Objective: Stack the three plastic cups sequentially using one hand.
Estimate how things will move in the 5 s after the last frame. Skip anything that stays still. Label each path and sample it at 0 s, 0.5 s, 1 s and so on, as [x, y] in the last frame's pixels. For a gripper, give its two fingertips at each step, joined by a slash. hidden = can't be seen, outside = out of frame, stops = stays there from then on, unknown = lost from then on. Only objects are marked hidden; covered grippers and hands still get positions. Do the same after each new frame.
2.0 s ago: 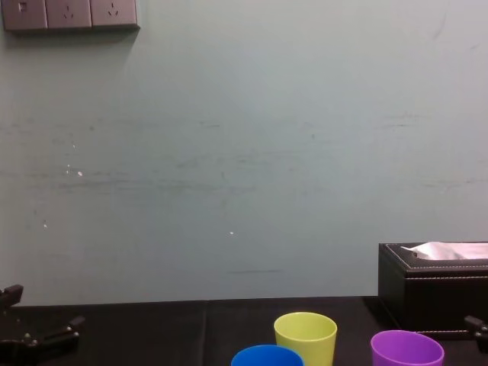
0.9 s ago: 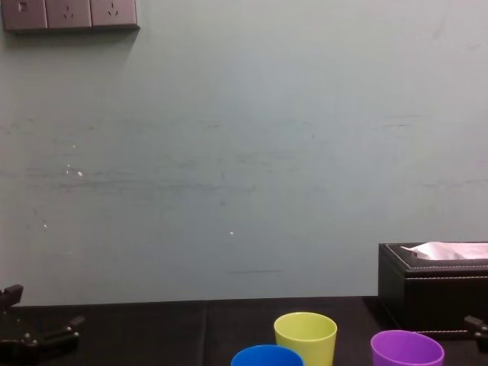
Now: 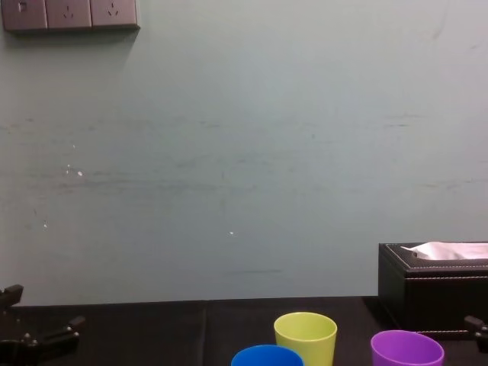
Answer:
purple plastic cup: [407, 352] [407, 352] [407, 352] [407, 352] [407, 352] [407, 352] [407, 352] [407, 352] [407, 352] [406, 351] [397, 344]
right gripper: [467, 322]/[486, 307] outside outside outside outside outside outside outside outside outside [364, 358]/[408, 340]

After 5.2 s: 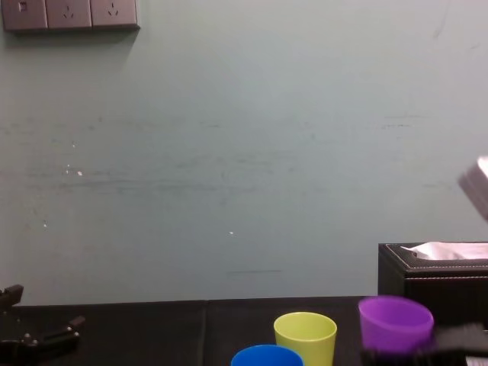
purple plastic cup: [394, 341] [357, 292] [324, 262] [310, 272] [305, 283] [304, 291] [305, 323] [305, 342] stops
right gripper: [364, 358]/[408, 340] [326, 303]/[368, 287] [294, 269]/[334, 255] [281, 279]/[319, 266] [276, 291]/[314, 277] [275, 300]/[313, 284] [271, 303]/[319, 284] [271, 301]/[324, 279] [291, 306]/[344, 281] outside outside

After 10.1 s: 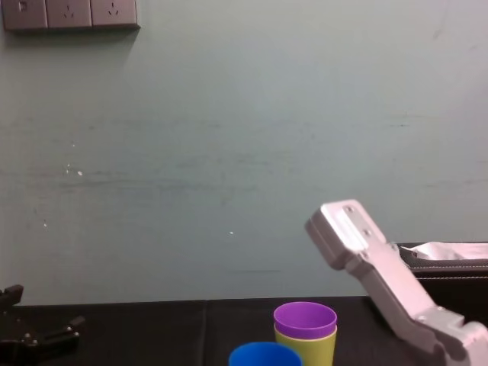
blue plastic cup: [265, 358] [266, 316] [281, 266] [299, 254] [306, 270] [306, 282] [306, 288] [306, 318] [305, 332] stops
right gripper: outside [236, 315]/[278, 294] [250, 279]/[291, 262] [269, 266]/[308, 251] [276, 282]/[315, 267] [276, 293]/[314, 277] [277, 299]/[315, 283] [274, 301]/[317, 285] [289, 278]/[343, 260] [334, 268]/[400, 251] [364, 285]/[435, 270]

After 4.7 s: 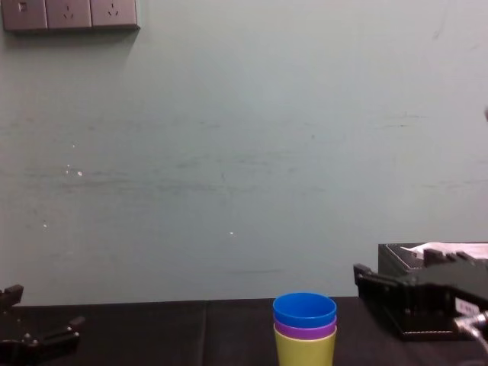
right gripper: [357, 272]/[426, 257] [369, 293]/[441, 278] [374, 300]/[448, 286] stops

